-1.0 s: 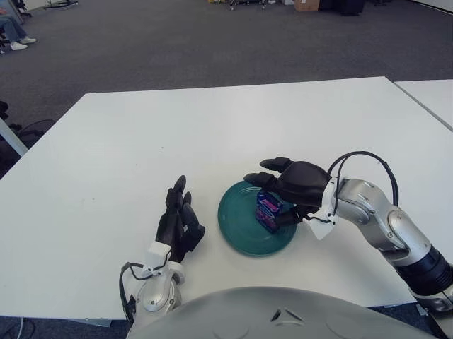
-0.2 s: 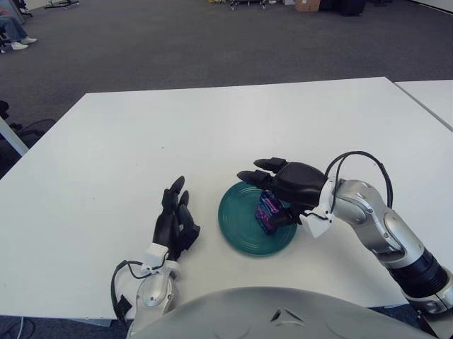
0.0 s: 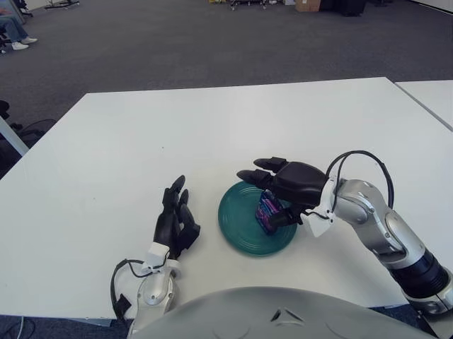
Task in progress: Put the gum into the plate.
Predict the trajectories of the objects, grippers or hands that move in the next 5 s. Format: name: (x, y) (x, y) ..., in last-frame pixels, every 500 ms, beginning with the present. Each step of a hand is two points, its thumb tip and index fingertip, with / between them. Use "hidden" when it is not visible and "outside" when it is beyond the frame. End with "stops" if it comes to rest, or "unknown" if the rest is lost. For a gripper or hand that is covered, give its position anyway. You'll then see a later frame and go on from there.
blue and pink gum pack: (270, 211) (270, 211) (271, 211) (281, 207) (283, 204) (280, 204) stops
left robot hand: (185, 189)/(183, 175) (183, 186)/(182, 173) (183, 186)/(181, 173) (184, 188)/(181, 175) (186, 189)/(182, 176) (190, 191)/(184, 178) (192, 193)/(186, 178) (192, 192)/(188, 177) (187, 191)/(184, 177) (181, 191)/(177, 177) (178, 192)/(173, 179)
right robot hand: (269, 221)/(237, 174) (266, 213)/(238, 166) (272, 188)/(247, 141) (284, 169)/(270, 141) (292, 163)/(285, 143) (291, 170)/(287, 152) (288, 175)/(285, 159) (291, 176)/(288, 162) (299, 175)/(298, 157) (306, 174)/(307, 152) (306, 175)/(308, 151)

